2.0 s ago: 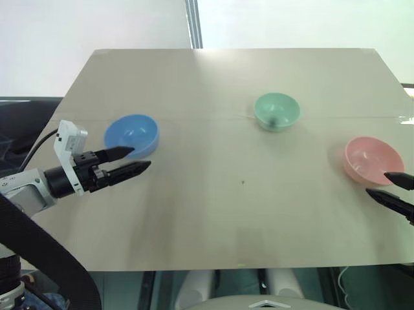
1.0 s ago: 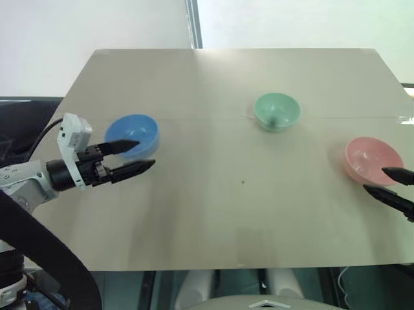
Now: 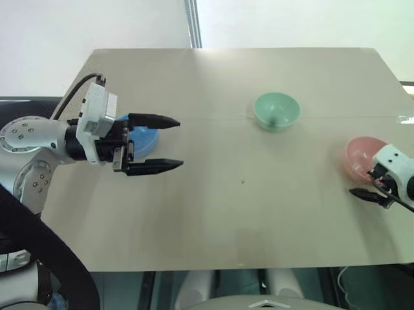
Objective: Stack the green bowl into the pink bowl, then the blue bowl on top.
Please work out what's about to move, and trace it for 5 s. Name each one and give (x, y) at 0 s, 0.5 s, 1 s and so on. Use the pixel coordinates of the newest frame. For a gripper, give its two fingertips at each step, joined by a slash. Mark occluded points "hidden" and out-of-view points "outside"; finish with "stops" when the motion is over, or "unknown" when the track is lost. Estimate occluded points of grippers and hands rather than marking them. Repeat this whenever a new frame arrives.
pink bowl: (373, 161) (321, 158) (268, 154) (251, 168) (244, 173) (242, 173) (239, 173) (238, 173) (237, 173) (241, 173) (246, 173)
green bowl: (277, 112) (275, 110) (274, 108) (274, 108) (272, 108) (269, 108) (265, 108) (262, 110) (242, 131) (242, 171) (247, 170)
blue bowl: (131, 136) (129, 136) (127, 136) (127, 136) (126, 136) (122, 137) (118, 139) (116, 140) (115, 140) (121, 138) (127, 135)
left gripper: (180, 124)/(184, 162) (180, 123)/(183, 160) (180, 122)/(183, 159) (181, 123)/(183, 159) (177, 121)/(181, 156) (158, 114)/(170, 144) (140, 109)/(158, 134) (145, 109)/(162, 135) (154, 109)/(168, 136) (156, 109)/(169, 136) (154, 112)/(168, 137)
right gripper: (367, 172)/(349, 190) (319, 171)/(306, 185) (270, 170)/(263, 181) (254, 175)/(254, 197) (260, 150)/(259, 174) (272, 110)/(265, 129) (269, 110)/(263, 126) (268, 119)/(264, 130) (252, 154)/(248, 162) (240, 173)/(245, 185) (265, 130)/(264, 154)

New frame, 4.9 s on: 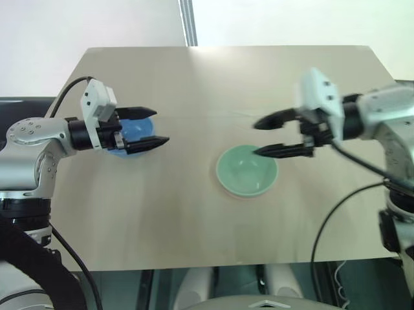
blue bowl: (127, 136) (127, 135) (127, 134) (127, 135) (125, 130) (125, 130) (131, 129) (187, 97) (216, 129) (245, 161) (244, 165)
left gripper: (157, 112)/(170, 138) (141, 111)/(158, 134) (131, 107)/(150, 130) (134, 114)/(151, 135) (138, 125)/(155, 146) (144, 134)/(156, 150) (146, 140)/(151, 145) (196, 116)/(202, 123) (221, 145)/(219, 157) (246, 173)/(236, 191) (212, 144)/(212, 160)
right gripper: (253, 127)/(252, 152) (313, 145)/(309, 165) (331, 132)/(325, 161) (319, 123)/(316, 156) (323, 131)/(314, 154) (328, 127)/(319, 150) (329, 126)/(320, 150) (329, 126)/(320, 150) (330, 125)/(321, 150) stops

